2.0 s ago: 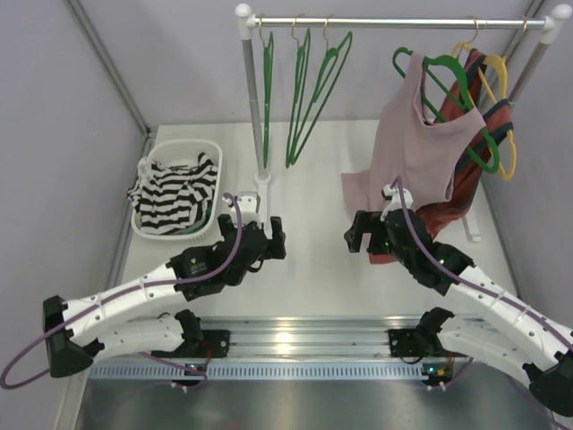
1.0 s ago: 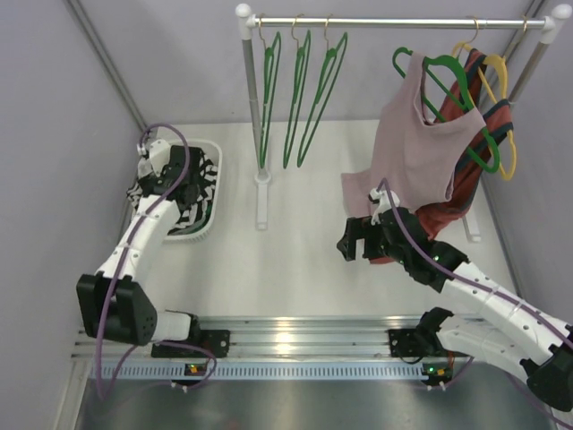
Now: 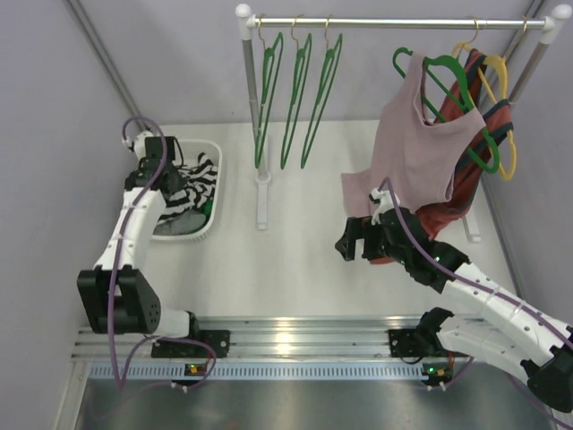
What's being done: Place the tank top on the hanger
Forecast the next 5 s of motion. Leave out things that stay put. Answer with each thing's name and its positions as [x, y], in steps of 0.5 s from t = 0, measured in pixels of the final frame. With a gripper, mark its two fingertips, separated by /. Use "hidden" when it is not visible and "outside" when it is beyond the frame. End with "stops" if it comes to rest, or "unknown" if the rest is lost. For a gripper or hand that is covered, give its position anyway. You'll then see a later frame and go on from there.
black and white striped tank top: [175, 185] [181, 172] [206, 206] [257, 245] [269, 263] [269, 270] [271, 270] [273, 270] [288, 268] [298, 274] [299, 277]
robot's left gripper: [170, 187]/[170, 187] [143, 110]/[143, 110] [190, 156]/[190, 156] [264, 239]/[264, 239] [286, 300]/[298, 300] [261, 278]/[277, 273] [244, 265]/[261, 258] [258, 265]/[275, 260] [261, 263]/[273, 259] [276, 264]/[291, 260] [292, 254]/[304, 253]
robot's right gripper: [337, 245]/[365, 239] [333, 236]/[362, 230] [333, 233]/[362, 228] [333, 234]/[362, 229] [328, 252]/[355, 250] [309, 248]/[332, 246] [284, 236]/[304, 233] [284, 238]/[287, 238] [312, 235]/[312, 235] [335, 258]/[336, 258] [336, 261]/[338, 261]

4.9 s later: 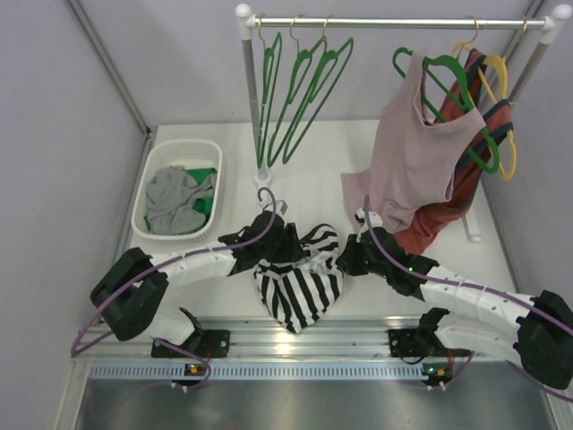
black and white striped tank top: [299, 277] [299, 275] [296, 272] [295, 273] [294, 272] [288, 238] [289, 209] [288, 202] [299, 223] [303, 254] [304, 256]
robot's left gripper: [290, 255]/[304, 254] [298, 250]/[298, 250] [292, 242]/[292, 242] [288, 240]/[288, 240] [280, 238]/[280, 238] [246, 204]/[246, 204] [224, 167]/[224, 167] [209, 149]/[209, 149] [236, 188]/[236, 188] [262, 275]/[265, 274] [259, 258]/[271, 256]
robot's right gripper: [337, 261]/[338, 261] [335, 263]/[338, 262] [327, 257]/[331, 256] [317, 251]/[329, 250] [321, 247]/[321, 247] [351, 204]/[351, 204] [375, 165]/[375, 165] [383, 135]/[383, 135] [362, 158]/[363, 158] [354, 270]/[358, 269] [355, 237]/[374, 237]

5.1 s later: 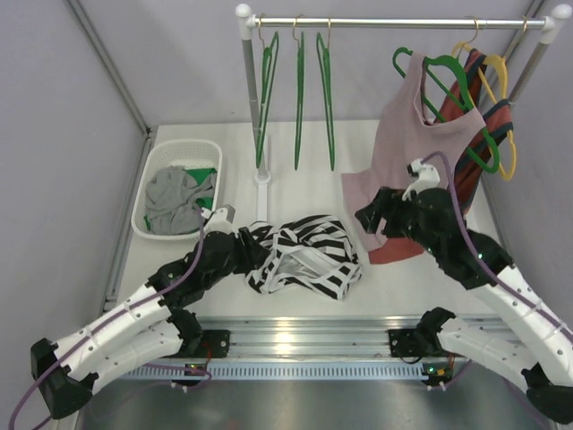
green plastic hanger: [327, 93] [326, 93] [329, 92] [327, 92] [334, 85] [346, 82] [363, 118] [379, 197] [379, 234] [372, 259] [365, 275]
robot's left gripper: [256, 253]/[268, 251] [252, 245]/[265, 244] [249, 245]/[262, 243] [248, 245]/[261, 243] [248, 245]/[261, 243] [249, 246]/[262, 244] [252, 254]/[266, 253] [263, 273]/[276, 275] [266, 269]/[277, 272] [269, 259]/[269, 259] [265, 247]/[265, 247]
robot's right gripper: [357, 213]/[381, 213] [336, 99]/[365, 99] [325, 103]/[338, 102] [330, 101]/[339, 100] [335, 98]/[336, 98] [349, 83]/[349, 83] [370, 123]/[371, 123] [386, 211]/[387, 211] [387, 242]/[388, 242] [381, 264]/[381, 264] [376, 281]/[376, 281]

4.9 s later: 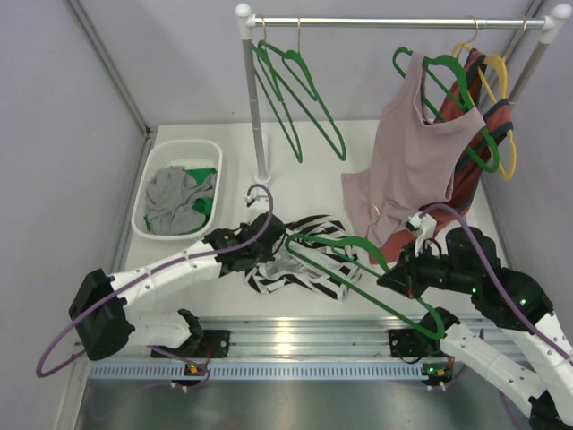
green plastic hanger: [366, 275] [353, 279] [338, 270] [329, 273] [316, 270] [306, 269] [301, 268] stops
robot's left gripper: [264, 249]/[264, 249] [271, 246]/[271, 246] [269, 243]/[269, 243] [269, 241]/[269, 241] [269, 242]/[272, 243] [269, 240]/[270, 240] [265, 237]/[272, 237] [260, 246]/[266, 247] [261, 254]/[266, 255] [264, 251]/[264, 251] [264, 243]/[264, 243]
robot's right gripper: [378, 279]/[378, 279] [365, 282]/[365, 281] [348, 275]/[348, 275] [339, 279]/[339, 279] [329, 275]/[329, 275] [318, 275]/[318, 275] [314, 273]/[315, 273] [312, 271]/[312, 271] [312, 269]/[312, 269] [312, 270]/[312, 270] [309, 274]/[309, 274]

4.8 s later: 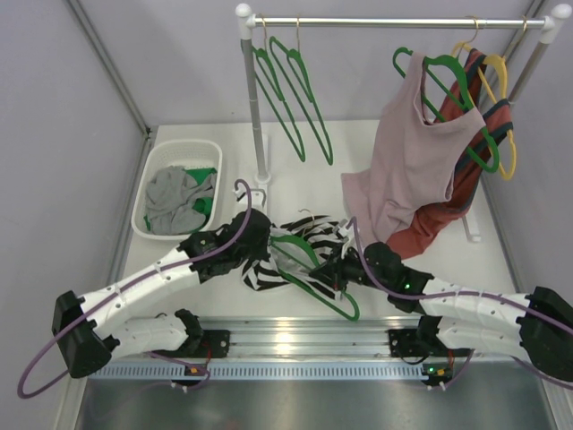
robot's left gripper: [265, 243]/[265, 243] [254, 240]/[268, 241] [252, 242]/[262, 242] [259, 239]/[263, 240] [248, 234]/[248, 234] [244, 226]/[257, 227] [278, 222]/[292, 228] [290, 227]/[304, 234] [301, 232]/[301, 232] [297, 236]/[297, 236] [297, 242]/[297, 242]
robot's right gripper: [310, 272]/[310, 272] [312, 275]/[312, 275] [315, 273]/[315, 273] [316, 273]/[316, 272] [319, 271]/[319, 271] [317, 269]/[317, 269] [314, 269]/[314, 269] [310, 269]/[310, 269] [308, 271]/[309, 270] [322, 253]/[333, 249] [336, 264]/[345, 263]

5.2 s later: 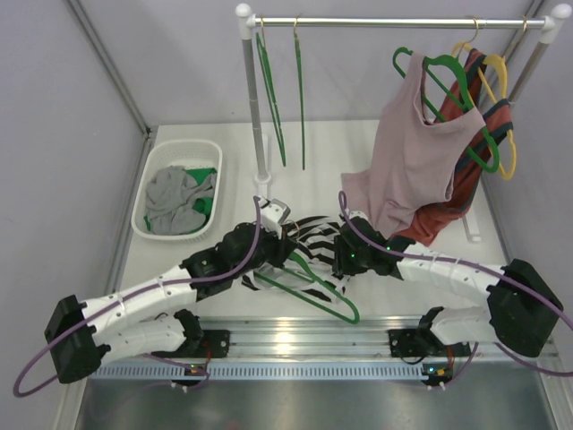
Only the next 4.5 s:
green plastic hanger: [288, 274] [281, 261] [274, 251] [271, 248] [271, 247] [274, 248] [280, 248] [281, 238] [279, 234] [287, 235]
robot's left gripper: [296, 244]/[296, 244] [286, 233]/[286, 233] [274, 224]/[274, 224] [270, 222]/[270, 222] [269, 221]/[269, 221] [269, 222]/[269, 222] [279, 221]/[279, 221] [281, 208]/[281, 208] [276, 203]/[276, 203] [285, 205]/[285, 205]
robot's right gripper: [334, 268]/[343, 267] [349, 270]/[349, 270] [356, 271]/[356, 271] [360, 270]/[360, 270] [360, 258]/[360, 258] [355, 242]/[355, 242] [336, 234]/[336, 234] [331, 225]/[331, 225] [335, 232]/[335, 232] [329, 232]/[334, 230]

